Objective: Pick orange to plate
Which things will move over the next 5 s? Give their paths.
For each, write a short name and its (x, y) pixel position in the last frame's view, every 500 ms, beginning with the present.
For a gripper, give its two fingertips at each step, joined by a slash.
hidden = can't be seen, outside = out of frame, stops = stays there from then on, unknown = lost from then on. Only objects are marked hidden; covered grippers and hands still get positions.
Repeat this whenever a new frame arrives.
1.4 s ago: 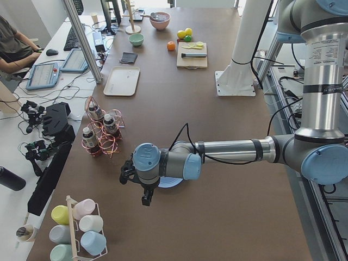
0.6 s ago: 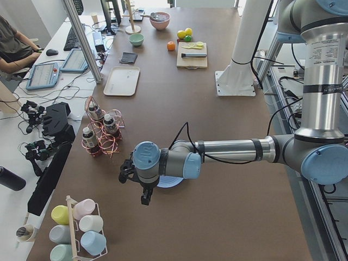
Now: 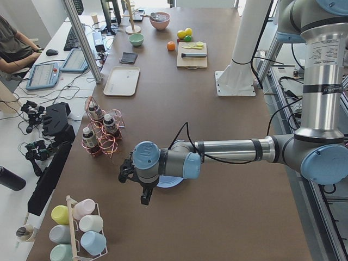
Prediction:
robot's left gripper: (148, 200)/(153, 180) (148, 200)/(153, 180) (148, 200)/(154, 180) (148, 200)/(154, 180) (147, 198)/(153, 179) (147, 197)/(153, 178) (148, 192)/(155, 174) (151, 192)/(159, 174) (152, 196)/(159, 179) (155, 196)/(161, 180) (157, 193)/(162, 181)
robot's right gripper: (171, 9)/(168, 5) (170, 9)/(168, 5) (169, 9)/(167, 5) (169, 9)/(166, 5) (169, 9)/(167, 5) (169, 10)/(166, 6) (168, 11)/(165, 7) (167, 15)/(165, 11) (167, 17)/(165, 13) stops

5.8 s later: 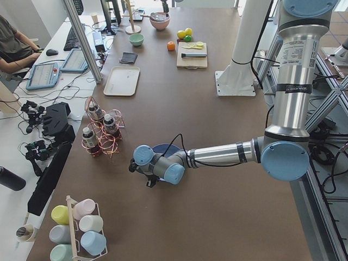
blue plate: (165, 163) (159, 131) (164, 105) (175, 83) (178, 79) stops
orange: (171, 46) (171, 46) (171, 46) (171, 46) (171, 46) (171, 46) (171, 46) (171, 46) (170, 49) (172, 57) (179, 70)
robot's left gripper: (158, 181)/(158, 180) (151, 150)/(151, 149) (163, 112)/(163, 111) (177, 95)/(177, 94) (181, 90)/(181, 89) (182, 90)/(182, 89) (183, 93)/(182, 87) (183, 95)/(182, 84) (180, 94)/(178, 83) (165, 107)/(165, 95) (154, 124)/(156, 112)
robot's right gripper: (167, 18)/(165, 14) (167, 19)/(164, 15) (166, 23)/(163, 19) (166, 34)/(164, 30) (168, 41)/(166, 37) (170, 46)/(168, 41) (171, 48)/(169, 43) (172, 49)/(169, 44) (170, 50)/(168, 46) (173, 62)/(171, 58) (181, 76)/(180, 72)

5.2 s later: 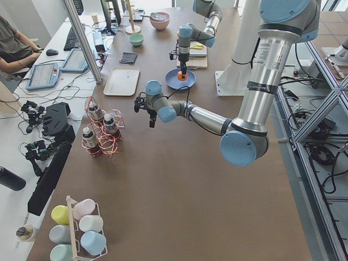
robot's left gripper: (153, 127)/(155, 115) (152, 128)/(155, 115) (152, 128)/(154, 115) (143, 129)/(145, 115) (142, 156)/(146, 140) (146, 177)/(150, 159) (145, 195)/(149, 176) (145, 188)/(149, 168) (147, 187)/(152, 167) (149, 187)/(153, 167) (153, 188)/(157, 168)
robot's right gripper: (182, 80)/(181, 75) (180, 82)/(179, 76) (180, 82)/(179, 75) (174, 68)/(173, 62) (165, 40)/(165, 35) (162, 15)/(161, 11) (166, 8)/(164, 3) (169, 7)/(168, 3) stops

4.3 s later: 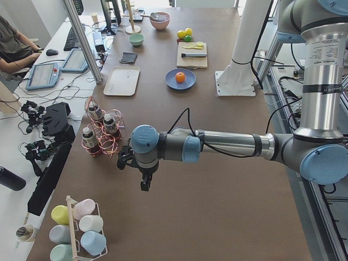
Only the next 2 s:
robot's left gripper: (148, 186)/(152, 167) (150, 187)/(155, 167) (155, 189)/(159, 169) (158, 196)/(162, 176) (161, 199)/(165, 179)

